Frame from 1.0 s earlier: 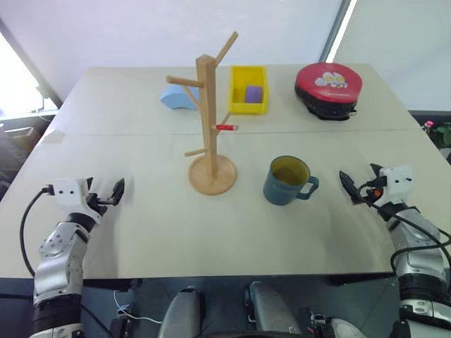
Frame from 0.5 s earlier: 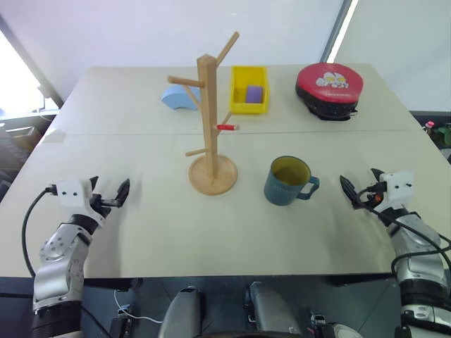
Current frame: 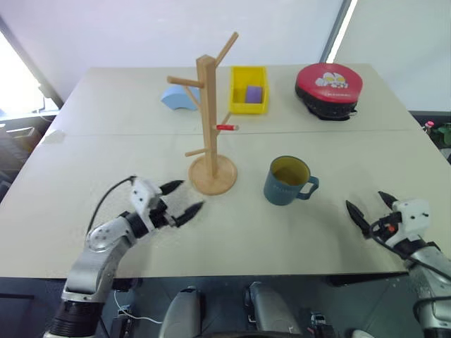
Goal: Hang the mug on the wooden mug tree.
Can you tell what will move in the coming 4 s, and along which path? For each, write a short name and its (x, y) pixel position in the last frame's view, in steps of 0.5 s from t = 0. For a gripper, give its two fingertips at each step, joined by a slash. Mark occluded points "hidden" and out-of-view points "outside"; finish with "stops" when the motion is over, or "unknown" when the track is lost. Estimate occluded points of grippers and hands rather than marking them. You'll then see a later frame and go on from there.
teal mug with yellow interior: (289, 181) (289, 181) (289, 182) (281, 178) (259, 166) (242, 158) (235, 156) (228, 154) (233, 149)
left gripper: (185, 181)/(204, 201) (230, 195)/(244, 226) (231, 194)/(245, 226) (222, 187)/(237, 219) (202, 177)/(219, 205) (181, 165)/(201, 190) (176, 160)/(195, 185) (171, 155)/(190, 180) (168, 154)/(188, 177)
right gripper: (346, 200)/(378, 191) (313, 201)/(343, 190) (304, 190)/(326, 182) (294, 176)/(301, 171) (270, 150)/(274, 144) (251, 132)/(254, 125) (245, 130)/(251, 114) (239, 128)/(248, 104) (247, 126)/(264, 99)

